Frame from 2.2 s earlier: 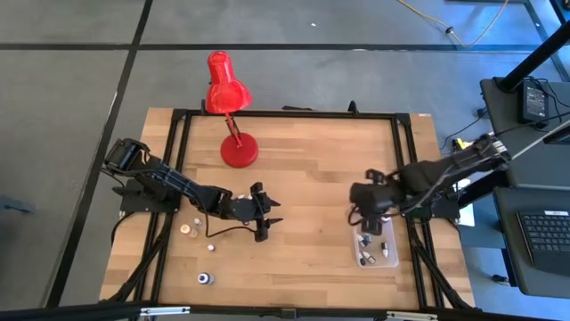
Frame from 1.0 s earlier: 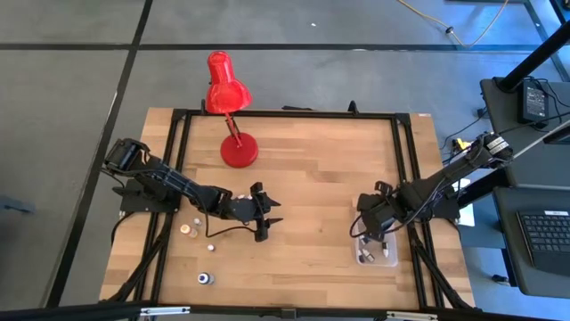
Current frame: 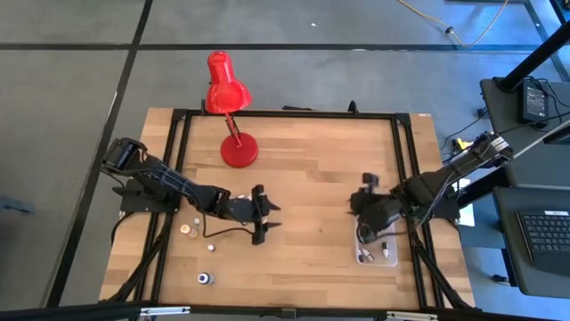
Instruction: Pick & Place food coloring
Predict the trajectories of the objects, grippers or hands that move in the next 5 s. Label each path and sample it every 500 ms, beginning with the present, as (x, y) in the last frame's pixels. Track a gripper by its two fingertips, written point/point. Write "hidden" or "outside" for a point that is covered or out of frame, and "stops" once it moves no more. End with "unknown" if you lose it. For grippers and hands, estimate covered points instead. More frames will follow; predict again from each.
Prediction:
robot's left gripper: (282, 211)/(282, 225) (250, 228)/(252, 241) (239, 226)/(243, 239) (240, 226)/(245, 240) (239, 222)/(246, 237) (193, 216)/(209, 224) (181, 219)/(199, 225) (178, 221)/(196, 226) (177, 222)/(195, 227) (178, 227)/(195, 232) (180, 227)/(193, 231)
robot's right gripper: (350, 211)/(351, 201) (322, 223)/(320, 213) (320, 216)/(319, 207) stops

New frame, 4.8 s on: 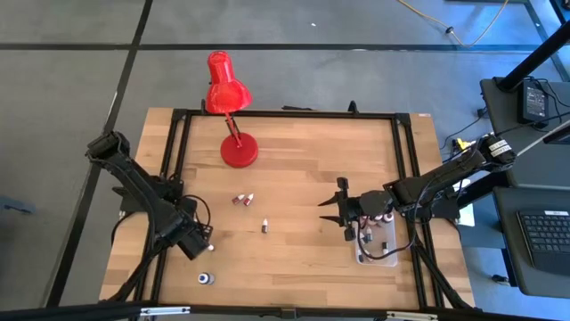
yellow food coloring bottle: hidden hidden hidden hidden (282, 206) hidden hidden hidden (302, 210) stops
robot's left gripper: (179, 227)/(193, 231) (181, 227)/(192, 230) (182, 228)/(191, 231) (204, 221)/(211, 224) (264, 204)/(268, 208) (283, 198)/(286, 203) (301, 203)/(304, 208) (301, 203)/(305, 212) (299, 198)/(303, 208) (274, 199)/(277, 211) (269, 209)/(270, 222)

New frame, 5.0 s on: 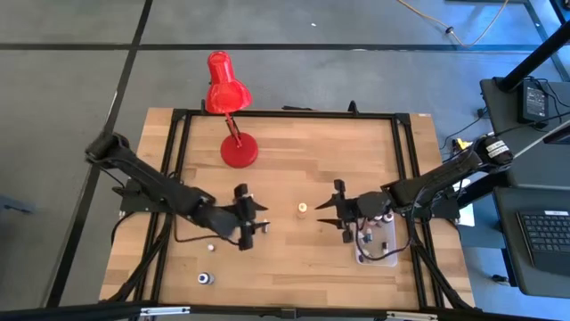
yellow food coloring bottle: (302, 210) (302, 210) hidden hidden hidden hidden hidden (343, 224) hidden hidden hidden
robot's left gripper: (269, 209)/(270, 222) (252, 193)/(254, 206) (252, 202)/(252, 214) (252, 213)/(250, 225) (252, 211)/(250, 223) (252, 207)/(251, 220) stops
robot's right gripper: (317, 220)/(316, 210) (308, 212)/(307, 203) (298, 211)/(296, 202) (299, 211)/(296, 197) (300, 210)/(300, 195) (301, 213)/(300, 199) (303, 209)/(302, 203) (319, 217)/(319, 211) (364, 231)/(366, 224) (382, 235)/(385, 228) (386, 235)/(390, 229)

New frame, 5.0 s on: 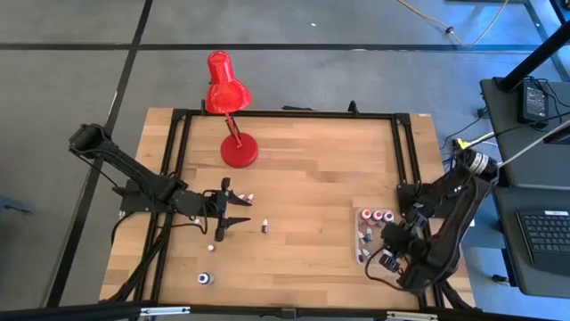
robot's right gripper: (386, 235)/(390, 229) (385, 234)/(390, 228) (385, 234)/(389, 228) (387, 233)/(391, 227) (388, 233)/(392, 227) (388, 233)/(393, 227) (388, 232)/(397, 221) (387, 230)/(396, 219) (384, 227)/(393, 216) (352, 233)/(358, 218) (312, 258)/(306, 243)

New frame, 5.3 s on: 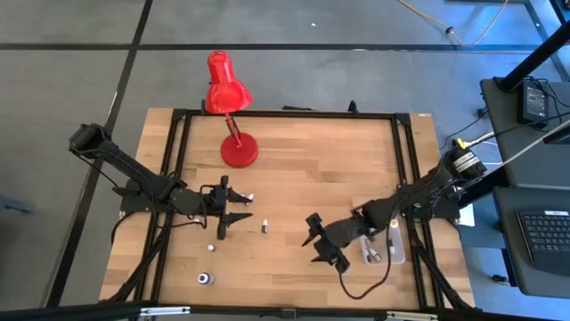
small dark dropper bottle with white cap: (265, 226) (265, 226) (265, 226) (265, 226) hidden hidden hidden hidden hidden hidden (298, 235)
robot's left gripper: (253, 202)/(253, 214) (253, 201)/(253, 213) (264, 205)/(264, 222) (262, 214)/(272, 224) (260, 220)/(272, 228) (260, 222)/(271, 231) (260, 222)/(272, 231) (262, 225)/(269, 231) (264, 226)/(266, 230) (284, 229)/(285, 234) (297, 232)/(298, 237)
robot's right gripper: (310, 260)/(302, 246) (315, 246)/(306, 233) (315, 245)/(307, 232) (316, 245)/(308, 232) (317, 245)/(308, 231) (317, 245)/(309, 231) (317, 245)/(309, 231) (317, 245)/(309, 232) (317, 245)/(309, 232) (314, 245)/(306, 232) (306, 239)/(300, 224)

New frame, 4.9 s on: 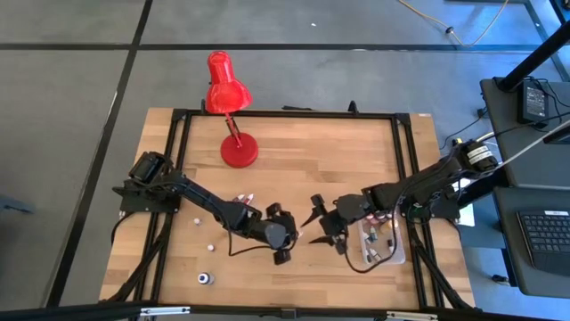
small dark dropper bottle with white cap: (297, 235) (300, 235) (301, 235) (306, 232) (314, 227) hidden hidden hidden hidden hidden hidden
robot's left gripper: (297, 233)/(298, 238) (301, 234)/(302, 238) (304, 234)/(305, 239) (304, 234)/(305, 240) (296, 235)/(298, 247) (289, 232)/(292, 244) (290, 229)/(292, 242) (285, 229)/(288, 241) (263, 203)/(271, 215) (249, 195)/(259, 203) (249, 198)/(256, 204)
robot's right gripper: (309, 244)/(302, 229) (306, 240)/(301, 228) (305, 238)/(302, 232) (305, 237)/(304, 235) (309, 232)/(308, 229) (359, 239)/(359, 236) (381, 250)/(382, 247) stops

